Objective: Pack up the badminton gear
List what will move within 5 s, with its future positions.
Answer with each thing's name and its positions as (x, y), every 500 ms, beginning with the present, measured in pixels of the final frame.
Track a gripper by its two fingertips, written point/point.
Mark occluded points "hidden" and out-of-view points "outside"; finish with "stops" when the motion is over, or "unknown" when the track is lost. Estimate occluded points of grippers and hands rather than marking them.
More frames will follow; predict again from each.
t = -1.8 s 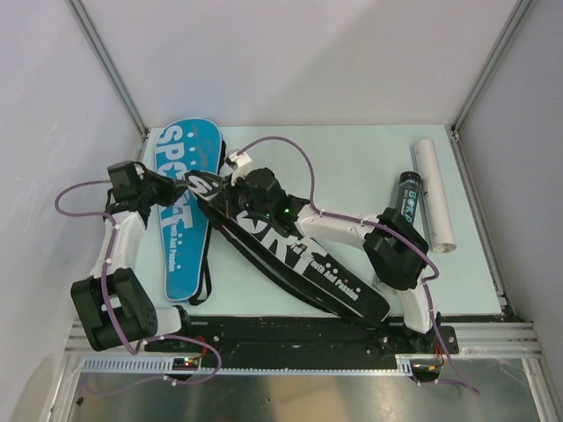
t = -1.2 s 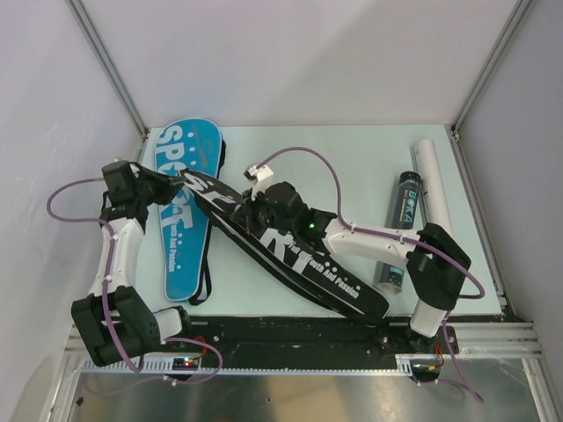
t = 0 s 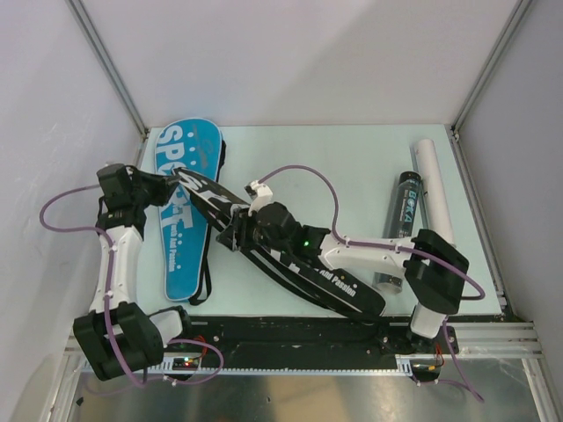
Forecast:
robot's right gripper: (218, 237)/(229, 234) (210, 222)/(223, 221) (213, 216)/(223, 216) (214, 213)/(218, 213) (216, 212)/(216, 212) (225, 228)/(225, 228) (218, 230)/(227, 228) (215, 221)/(228, 222) (209, 217)/(222, 218) (209, 212)/(218, 213) (212, 213)/(224, 217)

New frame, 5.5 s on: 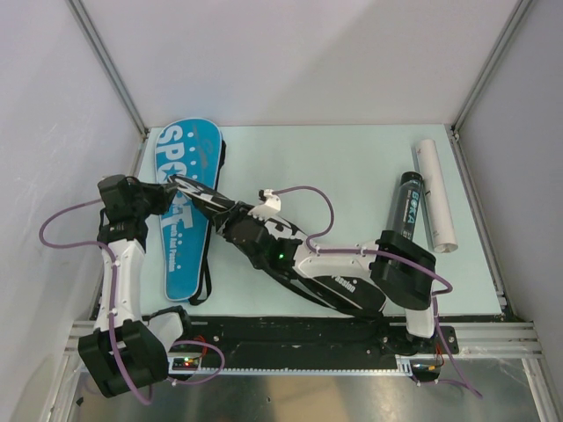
black racket bag: (277, 247) (277, 246) (277, 247) (279, 248) (276, 247) (269, 239) (260, 231) (253, 222) (250, 208) (248, 194) (256, 191)
robot's left gripper: (176, 184)/(176, 184) (175, 182)/(175, 182) (175, 183)/(175, 183) (179, 187)/(179, 187) (175, 181)/(175, 181) (165, 173)/(165, 173) (147, 162)/(147, 162) (142, 165)/(142, 165) (135, 157)/(135, 157) (156, 126)/(156, 126) (181, 123)/(181, 123)
robot's right gripper: (217, 214)/(229, 218) (221, 206)/(225, 208) (221, 209)/(221, 209) (231, 222)/(231, 222) (247, 232)/(247, 232) (288, 264)/(288, 264) (342, 275)/(342, 275) (367, 277)/(367, 277) (359, 256)/(374, 258) (334, 232)/(355, 229) (338, 220)/(355, 222)

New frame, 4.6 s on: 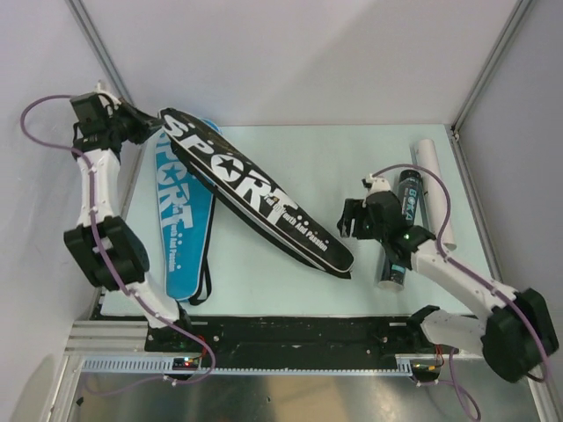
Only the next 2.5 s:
black racket bag: (247, 191) (259, 192) (242, 206) stops
robot's left gripper: (164, 122)/(164, 122) (186, 122)/(186, 122) (191, 123)/(198, 116) (171, 121)/(189, 106) (208, 141)/(231, 141) (211, 181)/(233, 187)
robot's right gripper: (339, 224)/(360, 223) (331, 226)/(346, 227) (298, 261)/(312, 258) (316, 230)/(336, 229) (327, 210)/(355, 206) (341, 206)/(369, 203)

